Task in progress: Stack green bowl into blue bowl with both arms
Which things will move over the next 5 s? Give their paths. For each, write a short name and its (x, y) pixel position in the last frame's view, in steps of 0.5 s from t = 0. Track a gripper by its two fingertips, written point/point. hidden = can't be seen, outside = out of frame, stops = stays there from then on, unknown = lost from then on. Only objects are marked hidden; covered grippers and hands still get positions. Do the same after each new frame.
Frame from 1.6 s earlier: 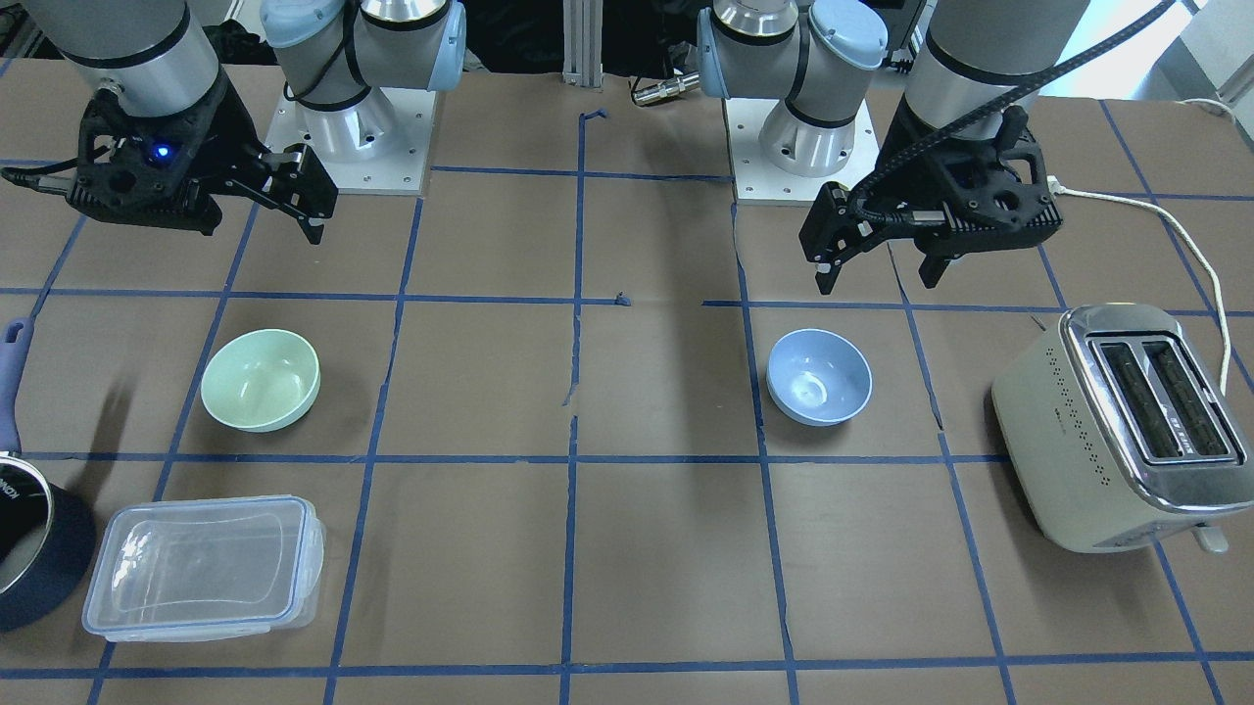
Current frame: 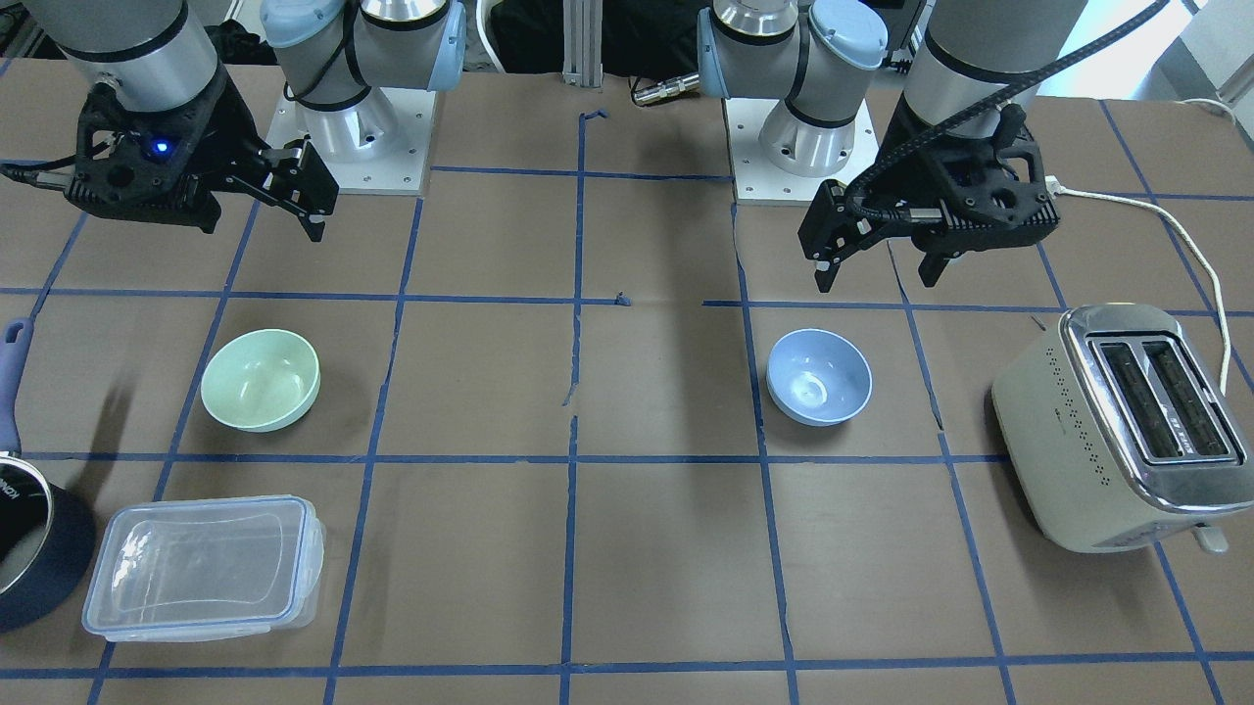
robot's left gripper: (923, 274)/(827, 282) (922, 274)/(827, 282) (921, 276)/(825, 285) (908, 278)/(813, 284) (913, 277)/(817, 284) (914, 277)/(818, 284) (913, 277)/(818, 284) (913, 277)/(818, 283) (929, 303)/(846, 306) (917, 339)/(849, 343) (895, 362)/(836, 367)
robot's right gripper: (316, 234)/(218, 226) (316, 234)/(218, 226) (316, 233)/(218, 225) (316, 233)/(218, 225) (315, 233)/(217, 225) (315, 233)/(217, 225) (314, 230)/(216, 222) (315, 229)/(217, 221) (315, 229)/(217, 221) (292, 241)/(194, 231) (207, 255)/(108, 244)

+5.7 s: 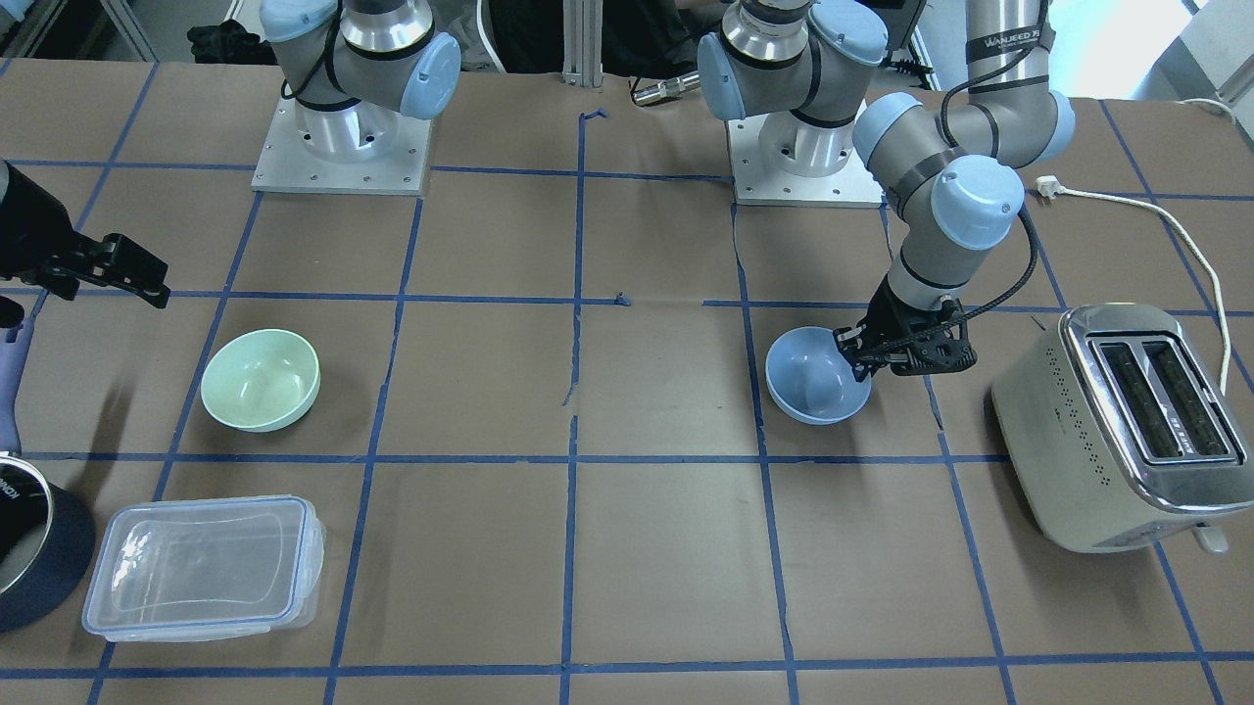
green bowl: (261, 380) (261, 380) (261, 380) (259, 383) (257, 386) (255, 390) (262, 399) (302, 407) (450, 406) (541, 408) (565, 413)
blue bowl: (817, 374) (730, 390) (642, 405) (608, 413) (592, 419) (576, 425) stops
robot's left gripper: (867, 373)/(859, 373) (856, 389)/(853, 390) (705, 408)/(701, 408) (638, 425)/(634, 425) (624, 422)/(619, 422) (672, 436)/(613, 437) (829, 378)/(740, 371) (895, 279)/(798, 273) (906, 271)/(808, 266) stops
robot's right gripper: (164, 298)/(77, 291) (197, 349)/(124, 340) (226, 384)/(159, 377) (241, 394)/(179, 387) (251, 393)/(203, 388) (227, 393)/(223, 393) (203, 393)/(200, 393) (256, 409)/(252, 408) (414, 411)/(410, 411) (493, 409)/(489, 409) (518, 411)/(514, 411)

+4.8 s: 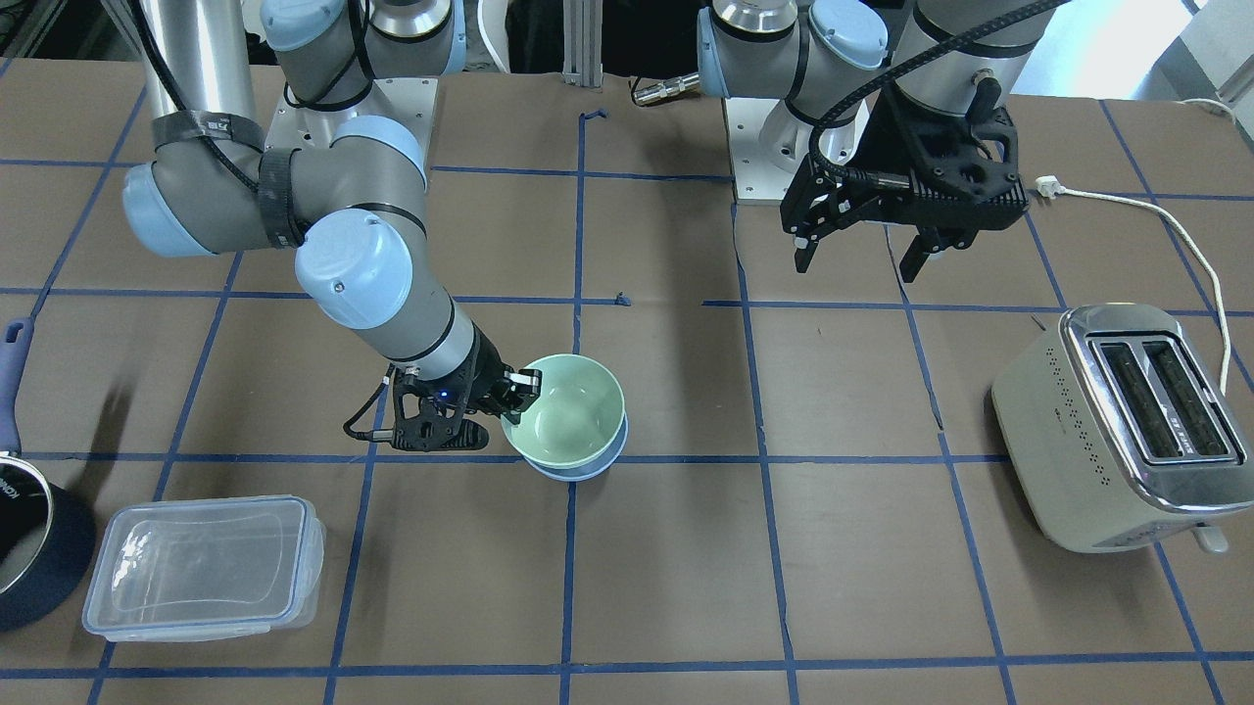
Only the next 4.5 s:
robot's right gripper: (515, 413)/(511, 413) (519, 407)/(516, 408) (529, 413)/(507, 414) (532, 425)/(471, 428) (441, 406)/(356, 397) (347, 329)/(254, 312) (354, 271)/(257, 266) (360, 232)/(265, 228) (336, 223)/(239, 210) (329, 228)/(232, 215)

